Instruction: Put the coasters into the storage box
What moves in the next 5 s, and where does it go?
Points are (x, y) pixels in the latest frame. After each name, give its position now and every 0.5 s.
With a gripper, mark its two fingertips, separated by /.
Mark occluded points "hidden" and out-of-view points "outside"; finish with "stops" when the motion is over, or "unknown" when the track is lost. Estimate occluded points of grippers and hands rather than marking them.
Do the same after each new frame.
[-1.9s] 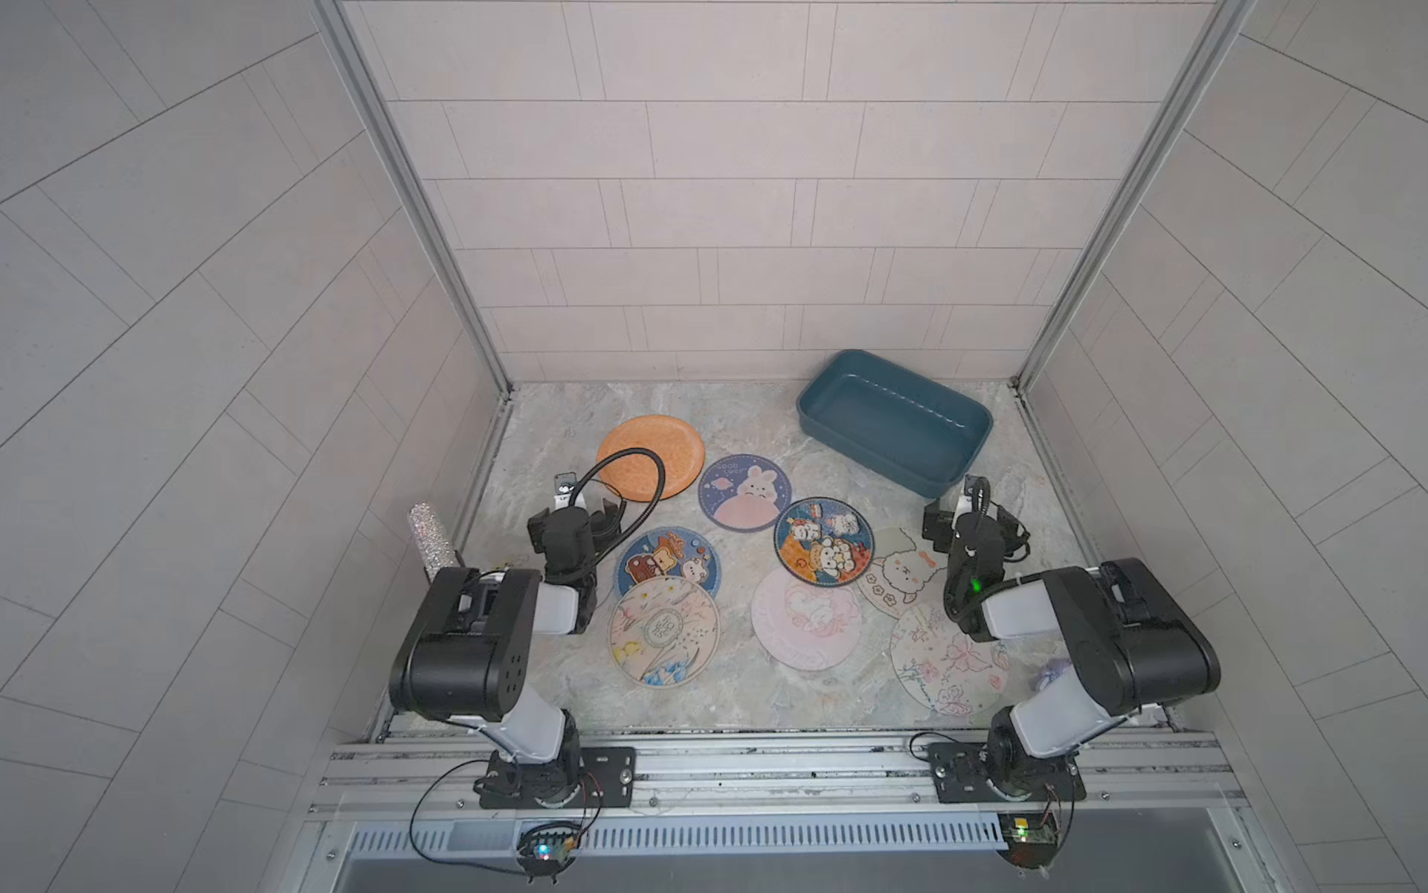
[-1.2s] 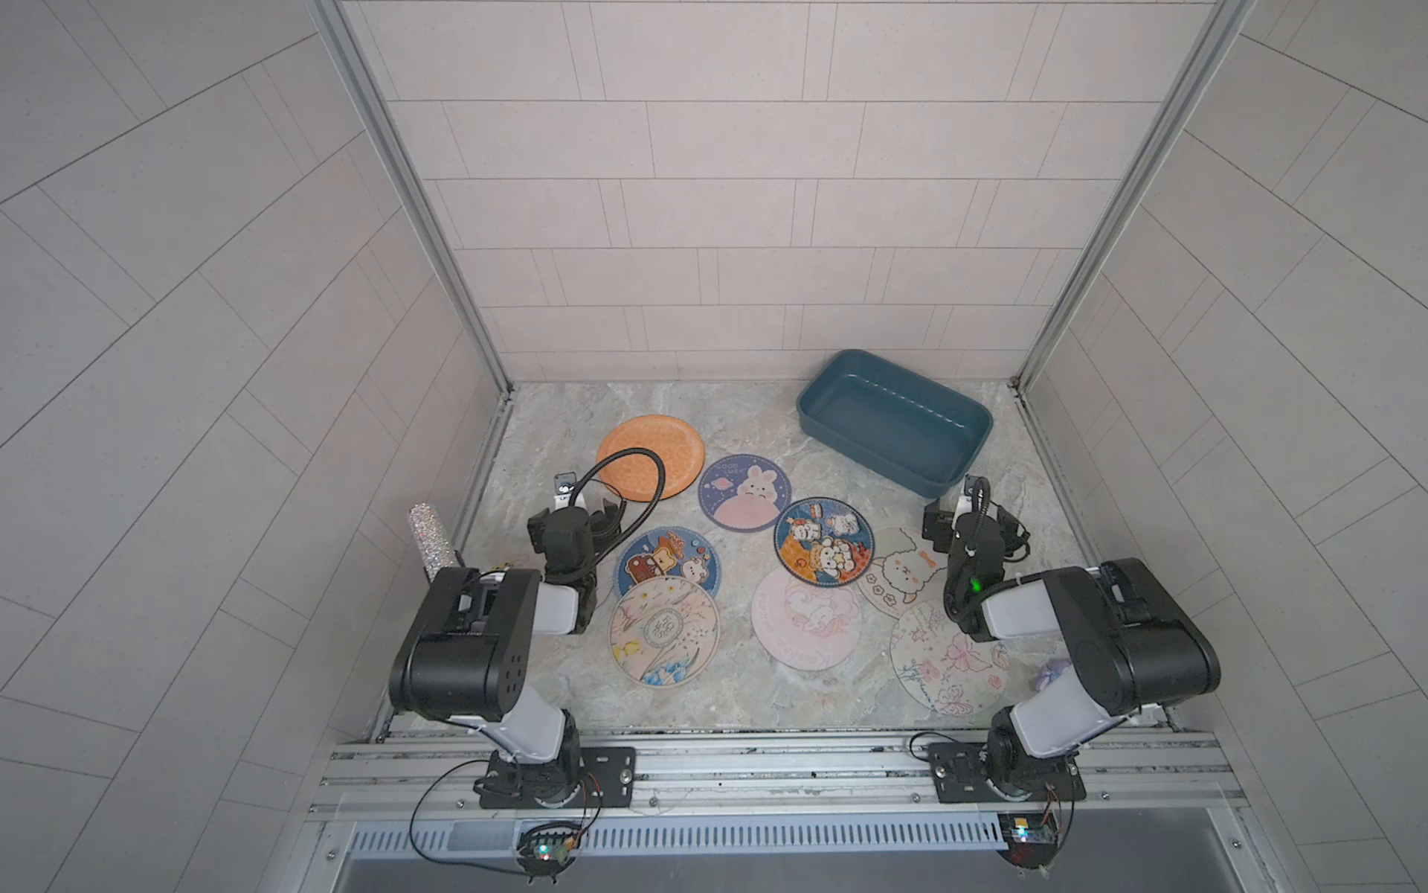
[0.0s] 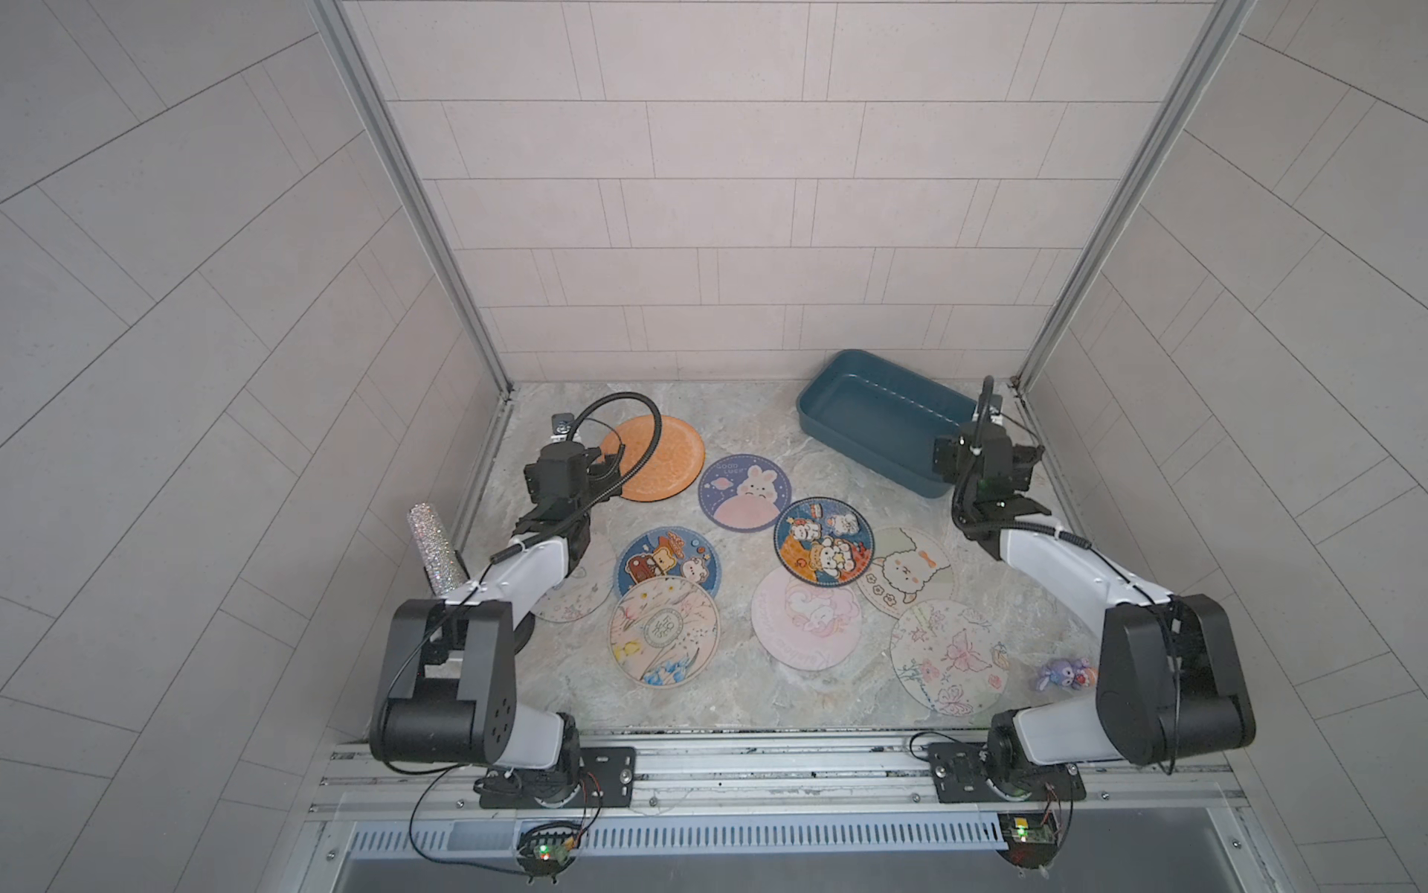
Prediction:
teal storage box: (895, 422) (895, 422) (895, 422) (882, 429) (865, 423) (840, 418) (812, 412) stops
left gripper: (540, 467)/(609, 458) (567, 467)/(626, 469) (587, 467)/(638, 478) (587, 467)/(638, 478) (591, 469)/(642, 482) (601, 471)/(650, 488) (608, 473)/(655, 493) (656, 477)/(681, 503) (728, 499)/(736, 526) (767, 518)/(773, 545) (789, 527)/(793, 553)
right gripper: (944, 444)/(1024, 453) (952, 449)/(1000, 456) (957, 454)/(978, 459) (953, 456)/(965, 460) (941, 446)/(952, 450) (914, 437)/(925, 441) (887, 428)/(898, 432) (887, 430)/(891, 452) (900, 449)/(894, 477) (886, 491)/(879, 519) (875, 514)/(868, 538)

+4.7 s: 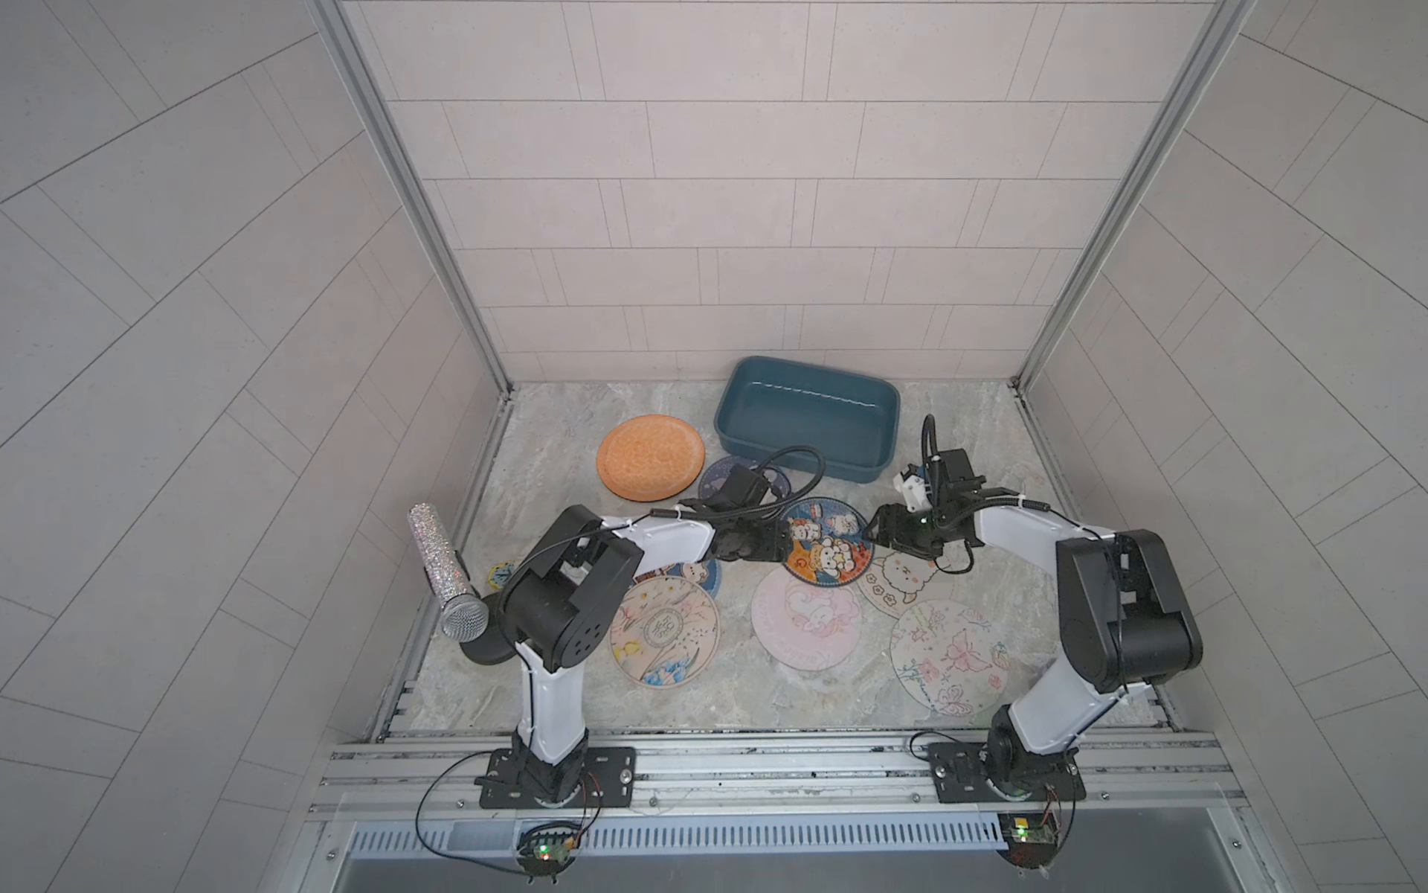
blue and orange cartoon animal coaster: (823, 540) (823, 540) (823, 540) (824, 529) (822, 485) (803, 412) (790, 401) (804, 414) (811, 428) stops
left gripper: (785, 527)/(790, 554) (792, 528)/(796, 552) (800, 529)/(802, 550) (794, 522)/(797, 544) (774, 505)/(779, 532) (750, 497)/(756, 526) (730, 496)/(737, 525) (725, 499)/(731, 529) (721, 502)/(726, 533) (743, 526)/(746, 558) (769, 556)/(771, 589)
right gripper: (879, 511)/(872, 538) (871, 516)/(864, 538) (863, 521)/(856, 538) (854, 517)/(850, 525) (840, 468)/(838, 477) (822, 399)/(820, 408) (814, 390)/(813, 399) (830, 398)/(826, 412) (839, 403)/(833, 424) (854, 466)/(845, 492) (862, 544)/(851, 574)

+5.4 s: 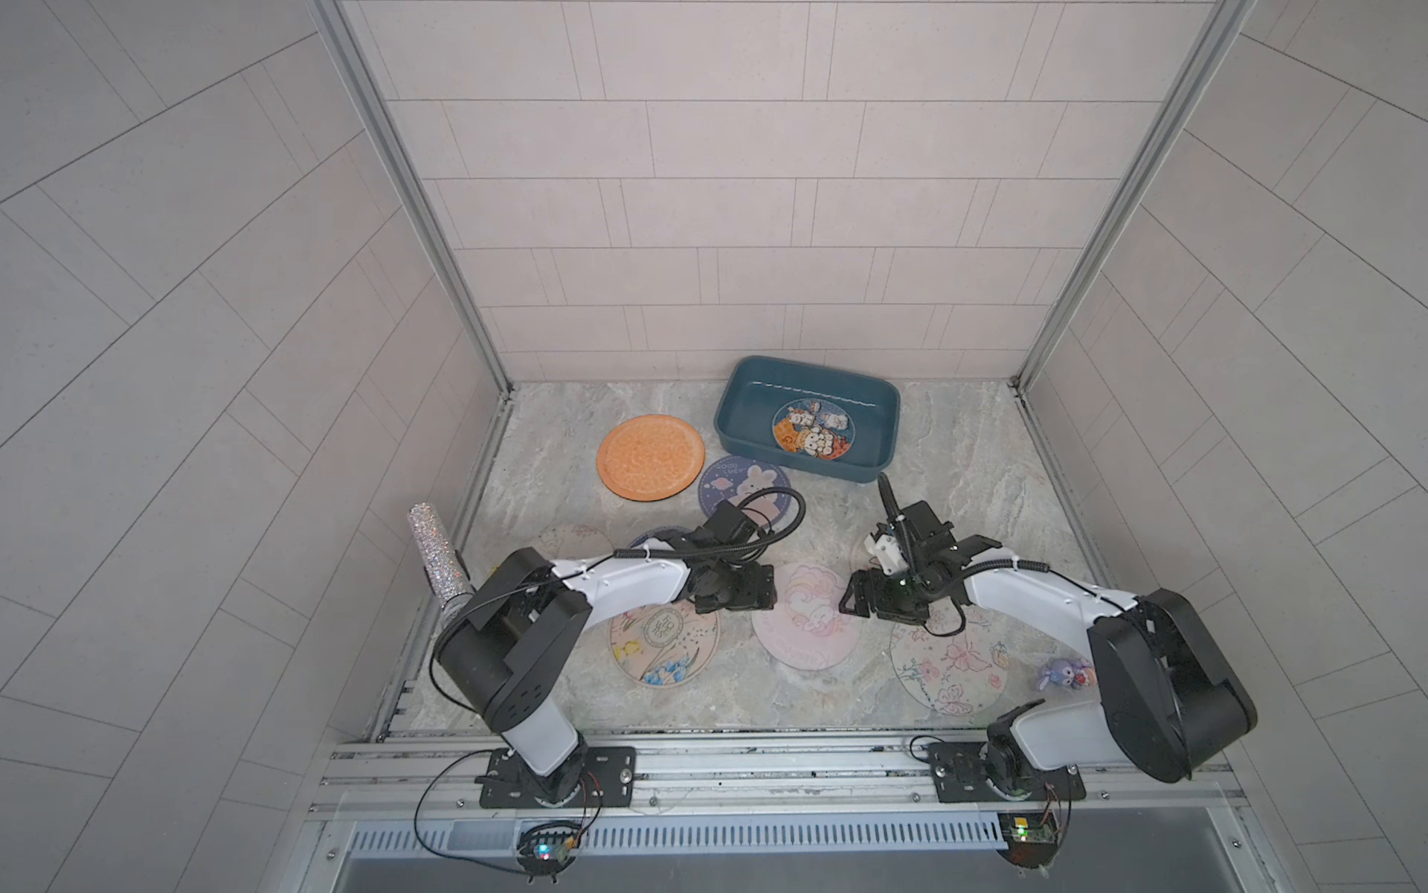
pink round coaster: (808, 614) (808, 614) (806, 614) (803, 616) (797, 612) (784, 517) (794, 447) (814, 422) (799, 419) (786, 422) (785, 422)
left gripper: (772, 569)/(774, 603) (781, 569)/(785, 601) (785, 569)/(788, 601) (776, 576)/(781, 603) (770, 583)/(770, 594) (770, 493)/(770, 502) (784, 432)/(784, 440) (807, 411)/(807, 418) (786, 398)/(789, 411) (767, 387)/(771, 407) (701, 416)/(707, 442)
right gripper: (852, 576)/(841, 609) (843, 572)/(830, 603) (843, 572)/(832, 603) (848, 572)/(835, 603) (841, 571)/(828, 600) (843, 564)/(827, 594) (842, 561)/(826, 590) (843, 557)/(826, 586) (842, 550)/(824, 577) (838, 535)/(820, 562) (821, 503)/(805, 528)

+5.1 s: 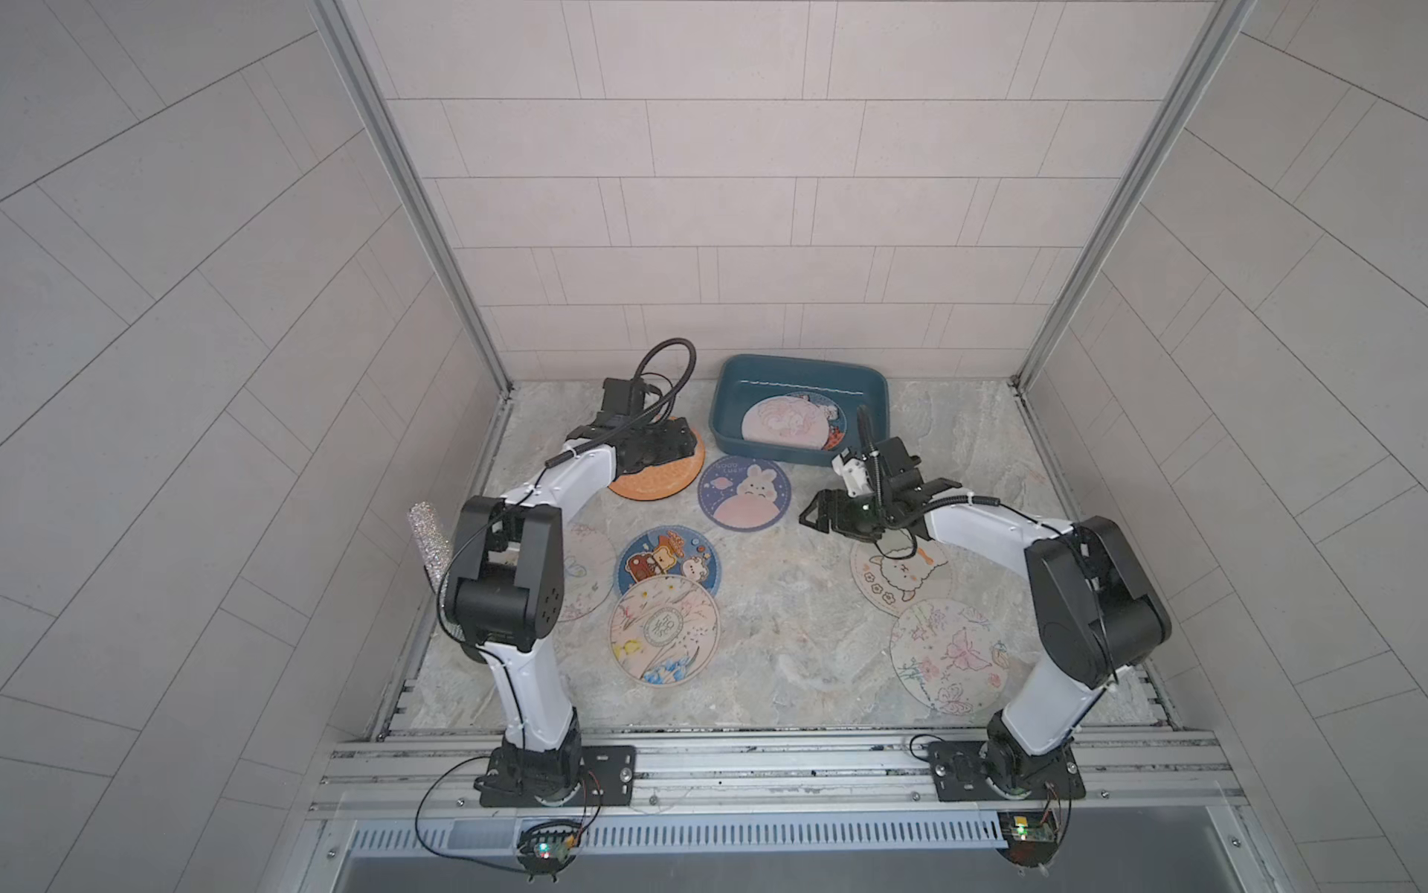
purple bunny coaster: (743, 491) (743, 491) (743, 491) (743, 491) (743, 491) (745, 493) (745, 501) (733, 454) (769, 398) (797, 396) (796, 415)
left gripper: (685, 424)/(692, 451) (692, 452)/(698, 477) (701, 458)/(705, 482) (710, 459)/(714, 483) (718, 462)/(721, 484) (716, 473)/(718, 484) (714, 483)/(715, 492) (726, 433)/(726, 442) (764, 385)/(764, 394) (789, 386)/(789, 395) (780, 400)/(780, 413)
right gripper: (817, 496)/(801, 520) (793, 487)/(780, 513) (786, 485)/(776, 512) (782, 485)/(773, 512) (779, 482)/(770, 509) (774, 480)/(765, 507) (784, 489)/(773, 516) (803, 502)/(789, 529) (817, 502)/(802, 529) stops

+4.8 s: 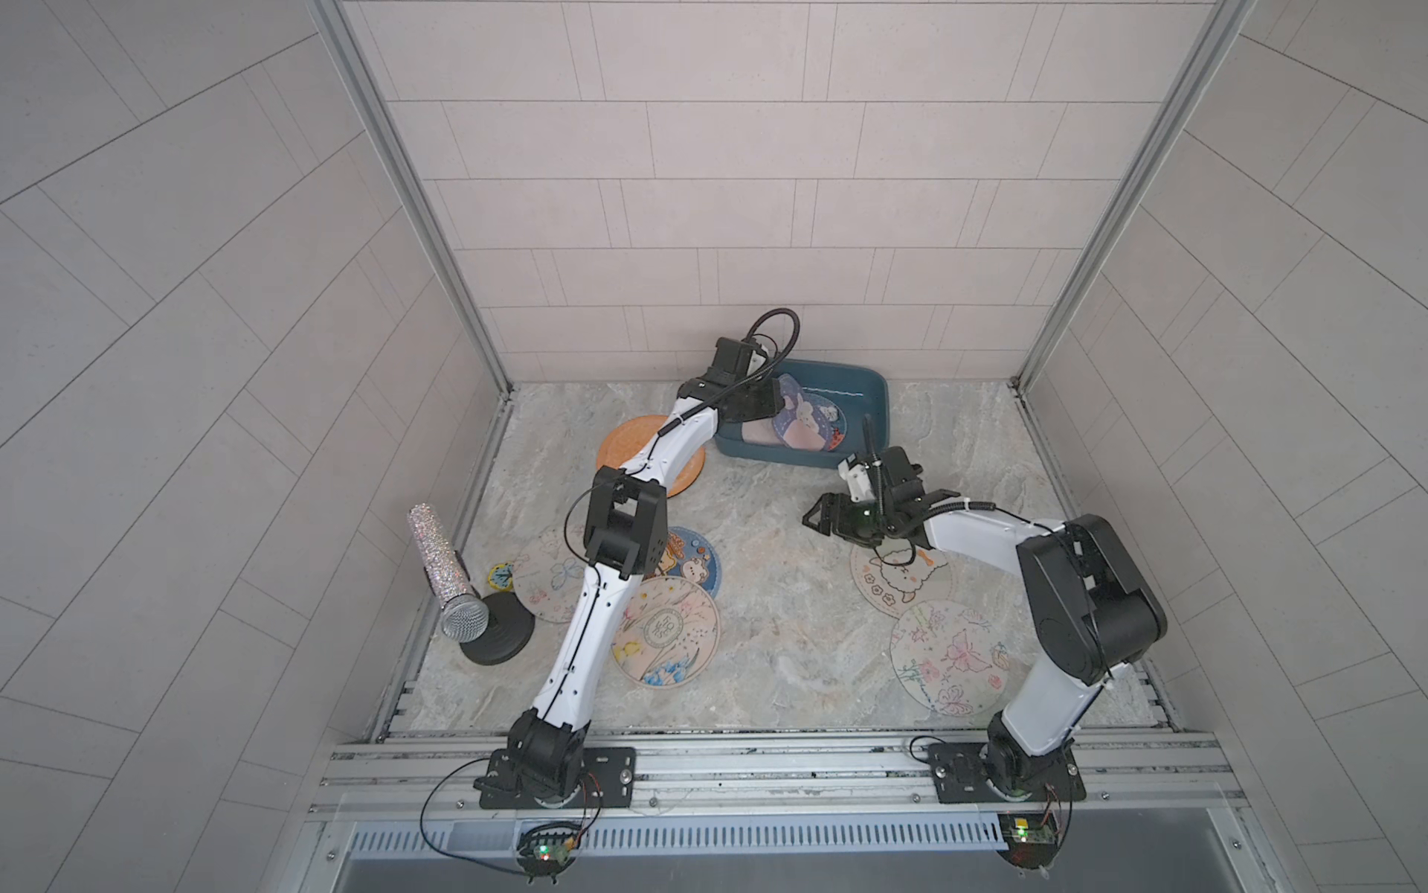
cream alpaca coaster: (899, 572) (899, 572) (899, 572) (899, 572) (898, 572) (887, 573) (860, 584) (844, 598) (837, 601) (832, 601) (815, 601)
left gripper: (781, 400)/(781, 409) (778, 401)/(779, 420) (771, 399)/(772, 423) (758, 423)/(760, 448) (746, 459)/(750, 484) (749, 464)/(751, 491) (752, 464)/(754, 491) (752, 468)/(754, 495) (753, 475)/(756, 503) (754, 482)/(759, 511) (782, 540)/(787, 573)
right gripper: (821, 498)/(803, 522) (835, 495)/(819, 521) (891, 497)/(876, 526) (929, 512)/(915, 541) (931, 525)/(918, 554) (912, 518)/(899, 546) (872, 513)/(859, 538) (851, 517)/(838, 545) (853, 535)/(840, 565) (859, 556)/(848, 587) (846, 561)/(833, 593)

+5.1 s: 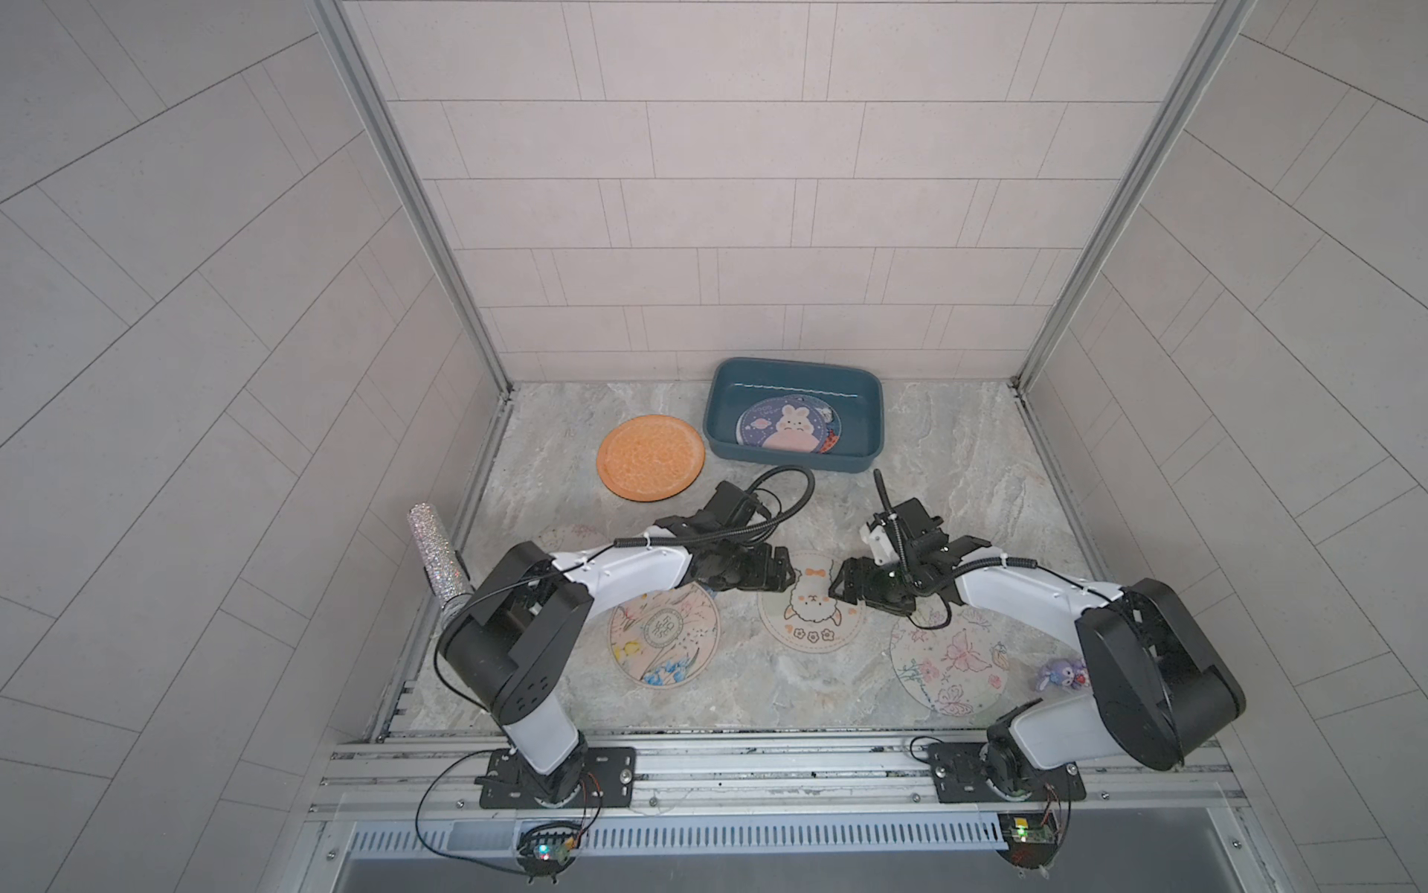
cream alpaca coaster: (812, 601) (810, 602) (811, 604) (813, 597) (817, 560) (823, 491) (794, 413) (779, 402) (806, 424) stops
left gripper: (788, 551)/(792, 585) (782, 564)/(783, 596) (783, 565)/(784, 596) (783, 558)/(786, 589) (770, 536)/(776, 567) (754, 520)/(763, 551) (745, 525)/(754, 558) stops
right gripper: (843, 563)/(830, 594) (845, 564)/(832, 596) (848, 570)/(836, 598) (849, 571)/(839, 594) (842, 548)/(837, 560) (826, 487)/(823, 493) (801, 409)/(799, 415) (790, 395)/(788, 402) (828, 397)/(817, 417) (850, 427)/(839, 452) (864, 444)/(852, 473)

